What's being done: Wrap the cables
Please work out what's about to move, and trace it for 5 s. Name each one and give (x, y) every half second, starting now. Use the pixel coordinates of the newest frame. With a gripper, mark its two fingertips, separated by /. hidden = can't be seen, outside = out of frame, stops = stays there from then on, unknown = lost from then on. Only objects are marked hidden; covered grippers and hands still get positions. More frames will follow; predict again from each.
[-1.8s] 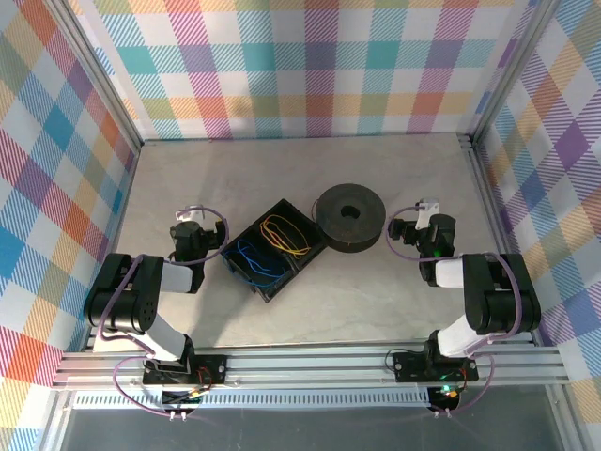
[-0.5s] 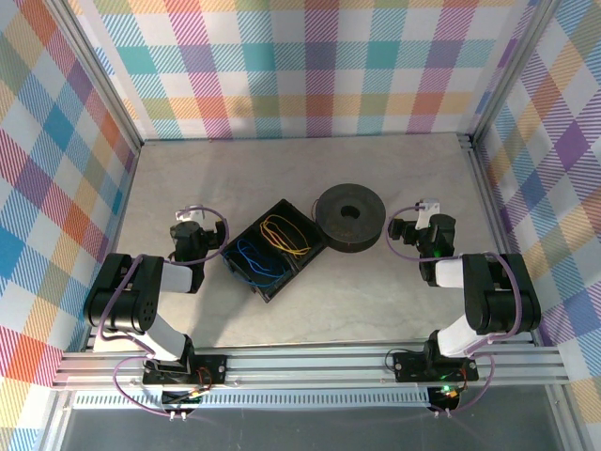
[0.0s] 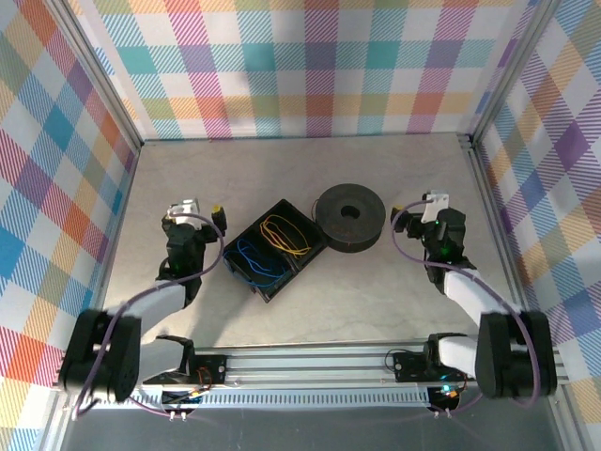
black two-compartment tray: (274, 250) (274, 250) (274, 250) (275, 250) (277, 248) (281, 245) (284, 243) (287, 241) stops
dark grey cable spool: (350, 217) (350, 217) (350, 217) (351, 218) (358, 223) (368, 231) (377, 239) (382, 242) stops
blue cable: (254, 266) (254, 266) (254, 266) (255, 266) (256, 263) (258, 259) (259, 254) (261, 251) (263, 249) stops
yellow cable: (284, 236) (284, 236) (284, 236) (284, 236) (286, 235) (290, 233) (293, 232) (297, 231) (300, 230) stops
robot's left gripper: (180, 209)/(215, 205) (190, 200)/(220, 192) (187, 243)/(217, 227) (192, 258)/(222, 241) (199, 264)/(228, 247) (212, 266)/(231, 249) (228, 248)/(234, 242) (234, 206)/(243, 198) (195, 222)/(221, 202) (189, 257)/(215, 236) (203, 256)/(228, 236)
robot's right gripper: (402, 206)/(436, 206) (411, 196)/(443, 204) (363, 203)/(388, 210) (361, 212)/(389, 210) (383, 229)/(414, 226) (379, 233)/(415, 232) (331, 236)/(357, 234) (297, 241)/(317, 238) (276, 225)/(290, 223) (251, 234)/(262, 231) (255, 235)/(258, 234)

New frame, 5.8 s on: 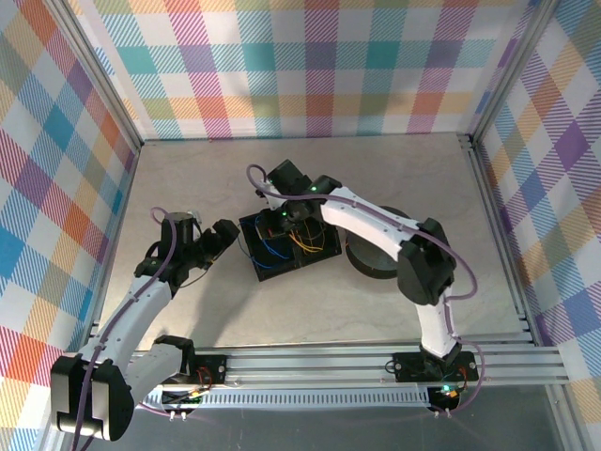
blue cable: (265, 243) (264, 233) (263, 222) (291, 214) (326, 206) (324, 209) stops
robot's left gripper: (218, 245)/(235, 228) (230, 240)/(242, 230) (222, 227)/(222, 227) (226, 213)/(226, 213) (221, 226)/(233, 219) (242, 223)/(258, 214) (306, 199)/(320, 191) (320, 205)/(330, 200) (314, 200)/(329, 192) (312, 207)/(329, 199) (309, 212)/(329, 202)
robot's right gripper: (263, 232)/(263, 232) (265, 226)/(265, 226) (298, 222)/(299, 222) (359, 206)/(359, 206) (352, 206)/(352, 206) (347, 207)/(348, 207) (346, 213)/(346, 213) stops

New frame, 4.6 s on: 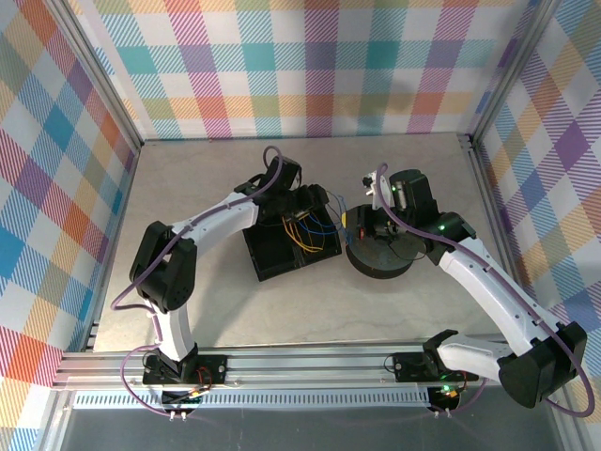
black two-compartment tray: (290, 238) (290, 238) (290, 238) (290, 238) (289, 241) (288, 244) (291, 269) (292, 272) (292, 272) (292, 272) (260, 257)
blue cable: (323, 212) (323, 213) (323, 213) (324, 213) (300, 194) (277, 175) (320, 178) (372, 186) (376, 173) (370, 165) (364, 163)
yellow cable: (302, 229) (302, 229) (302, 229) (302, 229) (303, 235) (304, 241) (309, 265) (310, 268) (310, 268) (310, 268) (276, 250)
robot's left gripper: (311, 210)/(328, 201) (309, 213)/(329, 203) (305, 215)/(328, 203) (314, 215)/(326, 209) (316, 207)/(316, 207) (185, 138)/(185, 138) (202, 149)/(202, 149) (320, 177)/(320, 177) (337, 156)/(337, 156) (324, 146)/(324, 146) (324, 146)/(324, 146)
robot's right gripper: (346, 216)/(346, 216) (346, 216)/(346, 216) (346, 217)/(346, 217) (347, 217)/(347, 217) (357, 218)/(357, 218) (442, 200)/(443, 200) (480, 196)/(481, 196) (470, 204)/(487, 221) (454, 199)/(476, 220) (344, 268)/(369, 270) (306, 276)/(320, 276)

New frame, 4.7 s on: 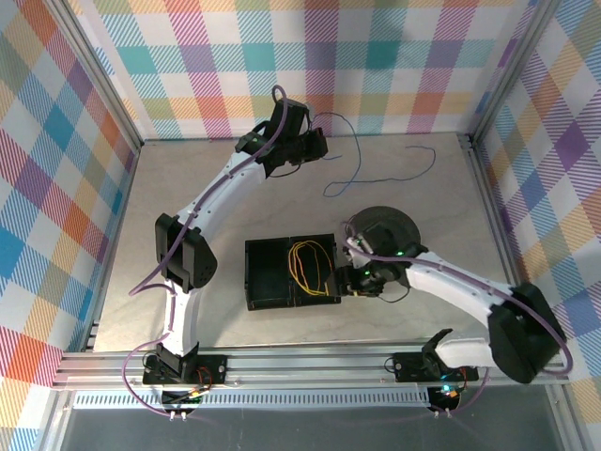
black two-compartment tray: (292, 272) (239, 248) (228, 242) stops
dark grey cable spool: (382, 241) (382, 241) (382, 241) (382, 241) (380, 239) (377, 235) (351, 234) (326, 234) (305, 233) stops
blue cable: (368, 163) (362, 163) (337, 158) (336, 163) (336, 163) (338, 163) (333, 161) (329, 159) (328, 160) (344, 168) (359, 177)
yellow cable: (310, 268) (254, 238) (241, 231) stops
robot's left gripper: (324, 146)/(325, 146) (314, 146)/(314, 146) (304, 141)/(304, 141) (305, 151)/(305, 151) (304, 152)/(304, 152) (307, 152)/(307, 152) (297, 146)/(298, 146) (285, 140)/(285, 140) (283, 144)/(283, 144) (286, 145)/(286, 145) (312, 137)/(313, 137)
robot's right gripper: (331, 290)/(351, 290) (274, 245)/(289, 245) (310, 248)/(338, 247) (409, 246)/(427, 266) (403, 241)/(408, 255) (397, 241)/(398, 244) (361, 230)/(362, 230) (316, 231)/(317, 231) (290, 237)/(304, 232) (291, 229)/(312, 223) (363, 172)/(386, 174)

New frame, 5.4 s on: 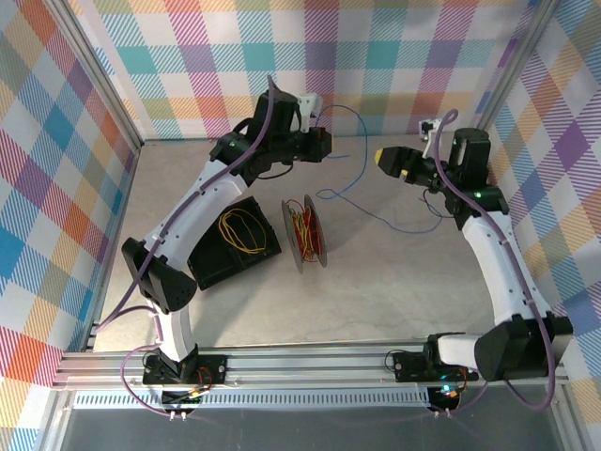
blue cable: (372, 184) (364, 175) (373, 164) (383, 159) (384, 160) (390, 160) (407, 156) (402, 161) (397, 175) (395, 185) (390, 196)
robot's left gripper: (330, 142)/(330, 142) (335, 146)/(335, 146) (336, 150)/(343, 151) (323, 161)/(347, 154) (346, 147)/(358, 140) (355, 139)/(355, 139) (328, 148)/(328, 148) (308, 168)/(328, 185) (258, 191)/(295, 197) (273, 222)/(299, 222) (298, 219)/(299, 219)
robot's right gripper: (379, 153)/(394, 157) (365, 162)/(372, 164) (371, 163)/(371, 163) (387, 156)/(387, 156) (385, 159)/(385, 160) (386, 166)/(386, 166) (415, 160)/(415, 161) (413, 165)/(413, 165) (415, 170)/(415, 170) (410, 181)/(410, 181) (405, 193)/(405, 193)

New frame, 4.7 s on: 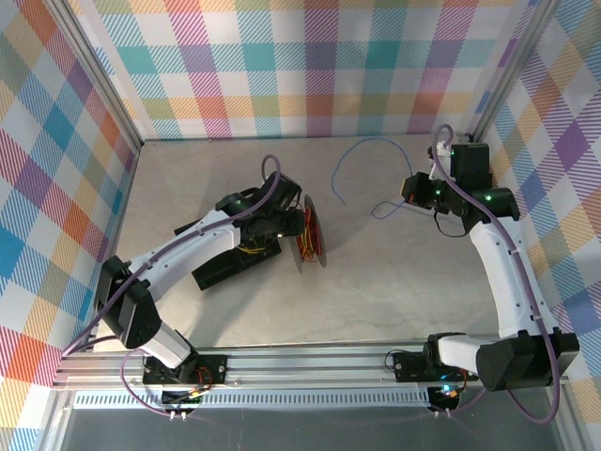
dark grey cable spool: (304, 233) (318, 233) (317, 231) (317, 231) (317, 231) (317, 230) (317, 230) (311, 229) (300, 226) (293, 222) (291, 216)
blue cable: (393, 187) (387, 202) (379, 212) (373, 223) (371, 230) (371, 234) (371, 235) (368, 224) (363, 207) (355, 200) (345, 206)
robot's left gripper: (287, 222)/(299, 223) (306, 218)/(307, 218) (293, 210)/(307, 215) (270, 205)/(306, 209) (282, 206)/(317, 210) (292, 206)/(315, 209) (297, 210)/(313, 212) (307, 212)/(308, 212) (290, 215)/(291, 216) (271, 205)/(271, 205) (260, 190)/(260, 190)
robot's right gripper: (408, 187)/(408, 187) (402, 199)/(402, 199) (389, 213)/(389, 213) (381, 229)/(381, 229) (376, 238)/(376, 238) (371, 239)/(371, 239) (371, 241)/(371, 241) (369, 241)/(369, 241) (370, 212)/(370, 212) (361, 210)/(361, 210) (344, 221)/(344, 221)

